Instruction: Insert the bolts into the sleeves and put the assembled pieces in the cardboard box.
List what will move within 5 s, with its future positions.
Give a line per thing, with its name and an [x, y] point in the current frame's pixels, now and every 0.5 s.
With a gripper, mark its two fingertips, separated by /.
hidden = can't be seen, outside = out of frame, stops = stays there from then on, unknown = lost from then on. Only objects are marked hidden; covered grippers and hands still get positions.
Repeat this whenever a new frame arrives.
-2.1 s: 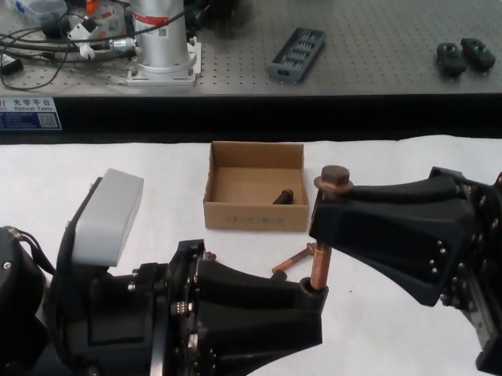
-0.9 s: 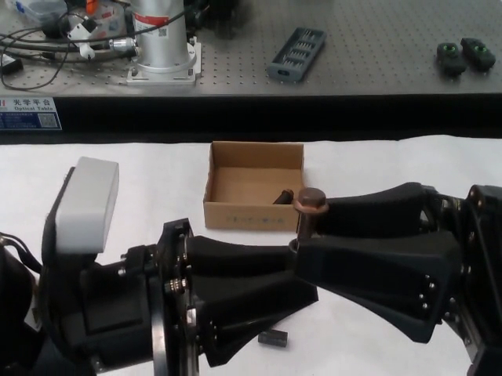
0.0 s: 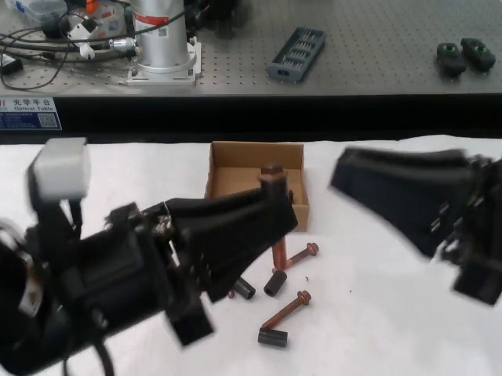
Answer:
copper flange bolt: [275, 217] [275, 164] [295, 109] [299, 118] [283, 169] hidden hidden [280, 197] stops
black sleeve: [274, 193] [273, 155] hidden hidden hidden hidden hidden [282, 195] stops
robot's left gripper: [264, 207]/[269, 221] [263, 149]/[273, 151] [296, 88]/[307, 85] [305, 106]/[317, 104] [294, 150]/[304, 149] [287, 184]/[297, 184] [288, 181]/[298, 180] [283, 179]/[300, 178] [287, 116]/[305, 115] [225, 118]/[241, 118] [164, 183]/[181, 184]
robot's right gripper: [331, 172]/[338, 163] [438, 240]/[439, 239] [460, 274]/[462, 273] [460, 275]/[462, 273] [460, 284]/[461, 283] [459, 300]/[460, 299] [459, 300]/[460, 299] [459, 300]/[460, 299] [463, 289]/[464, 288] [424, 258]/[425, 257] [337, 207]/[339, 206]

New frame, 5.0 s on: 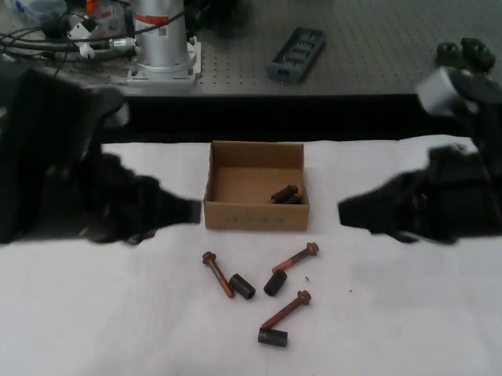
copper flange bolt: [218, 274] [218, 274] [218, 274] [218, 274] [217, 276] [218, 277] [228, 240] [242, 171] [287, 110] [410, 151] hidden
black sleeve: [242, 287] [242, 287] [242, 287] [242, 287] [242, 287] [249, 285] [256, 283] stops
robot's left gripper: [169, 179]/[185, 180] [112, 239]/[130, 242] [51, 301]/[72, 304] outside/[21, 331] outside/[9, 340] outside/[9, 341] outside/[20, 347] [55, 328]/[73, 336] [122, 293]/[137, 298] [171, 244]/[182, 246] [245, 254]/[257, 255]
robot's right gripper: [342, 211]/[343, 210] [266, 199]/[268, 199] [222, 223]/[224, 222] [219, 267]/[239, 260] [215, 266]/[232, 257] [202, 283]/[219, 271] [210, 277]/[214, 274] [215, 154]/[220, 152] [261, 67]/[266, 65] [382, 146]/[388, 143] outside

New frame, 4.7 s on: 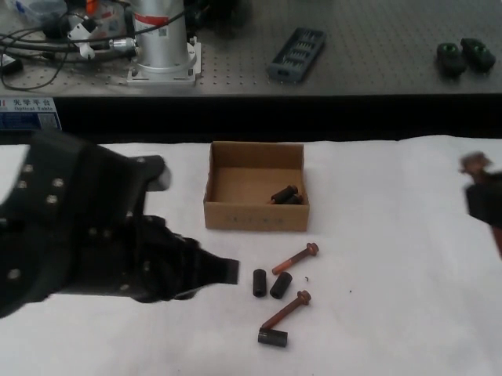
copper flange bolt: [489, 208] hidden hidden hidden hidden hidden hidden hidden hidden hidden [325, 205]
black sleeve: [260, 283] [260, 283] [259, 284] [258, 286] [257, 288] [256, 289] [253, 289] [261, 269] hidden hidden [278, 320]
robot's left gripper: [198, 251]/[209, 252] [254, 242]/[278, 244] [264, 233]/[288, 235] [251, 262]/[275, 265] [256, 289]/[281, 289] [262, 274]/[285, 275] [256, 285]/[279, 286] [264, 281]/[277, 282] [282, 186]/[296, 186] [306, 147]/[321, 150] [271, 258]/[282, 269]
robot's right gripper: [489, 197]/[496, 194] outside outside outside outside outside outside outside outside outside [351, 184]/[354, 179]

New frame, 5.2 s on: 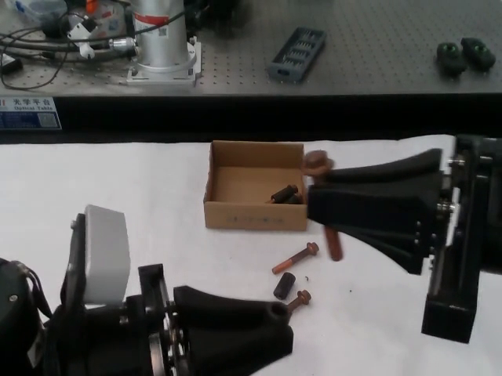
copper flange bolt: [325, 205] [299, 227] [273, 248] [247, 269] [248, 264] [249, 252] [248, 267] [250, 285] [247, 284] [242, 267] [249, 196]
black sleeve: [278, 320] [275, 319] [272, 318] [270, 316] [264, 311] [259, 324] [258, 325] [252, 301] [245, 272] [241, 252] hidden
robot's left gripper: [263, 296]/[271, 315] [268, 301]/[273, 326] [254, 309]/[258, 337] [248, 314]/[252, 343] [241, 308]/[244, 338] [237, 321]/[239, 352] [234, 320]/[237, 351] [230, 311]/[234, 340] [219, 283]/[225, 309] [203, 241]/[211, 261] [211, 117]/[225, 123]
robot's right gripper: [313, 187]/[316, 183] [299, 146]/[300, 143] [298, 171]/[299, 169] [230, 242]/[231, 239] [230, 238]/[231, 234] [232, 228]/[233, 223] [231, 247]/[232, 242] [229, 277]/[231, 263] [231, 264]/[242, 239] [325, 143]/[343, 129] [431, 202]/[433, 201]

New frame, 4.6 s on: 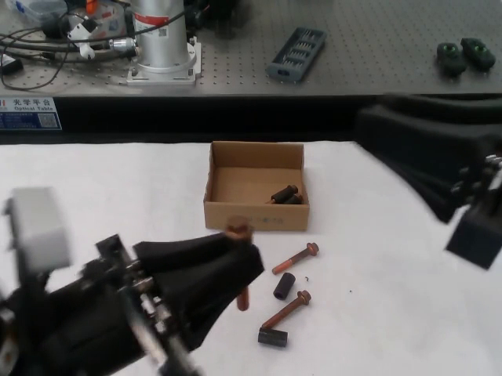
copper flange bolt: [241, 264] [251, 179] [261, 95] [269, 133] [276, 171] [275, 172] [272, 183] [269, 188] [271, 191] stops
black sleeve: [240, 248] hidden hidden hidden [280, 165] [278, 167] [275, 176] [273, 182] [274, 188] stops
robot's left gripper: [218, 235]/[228, 250] [204, 103]/[217, 107] [270, 69]/[282, 69] [289, 97]/[299, 97] [286, 149]/[296, 150] [284, 156]/[293, 158] [283, 165]/[292, 168] [277, 171]/[286, 174] [272, 169]/[291, 175] [276, 91]/[295, 97] [277, 130]/[286, 142]
robot's right gripper: [361, 118]/[380, 107] [440, 219]/[442, 217] [464, 251]/[466, 250] outside outside outside outside outside outside outside outside

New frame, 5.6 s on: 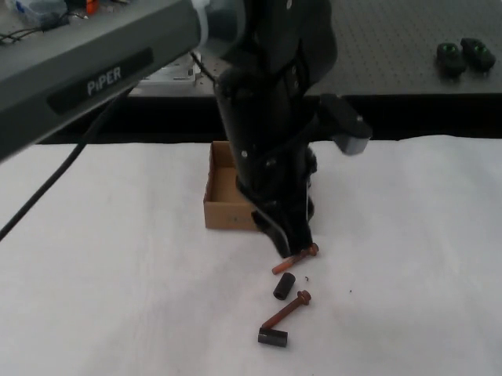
black sleeve: [273, 338] hidden hidden hidden hidden hidden hidden [191, 294] [150, 278] [126, 267] [120, 269]
robot's left gripper: [315, 204]/[322, 220] [271, 275]/[278, 289] [293, 339]/[297, 357] [296, 318]/[297, 351] [296, 331]/[295, 363] [293, 342]/[294, 357] [279, 243]/[290, 253] [222, 268]/[234, 278] [147, 241]/[162, 254] [119, 238]/[134, 251] [115, 241]/[131, 253]
robot's right gripper: outside outside outside outside outside outside outside [496, 331]/[498, 332] [326, 274]/[328, 275] [292, 277]/[294, 278] [293, 301]/[294, 302]

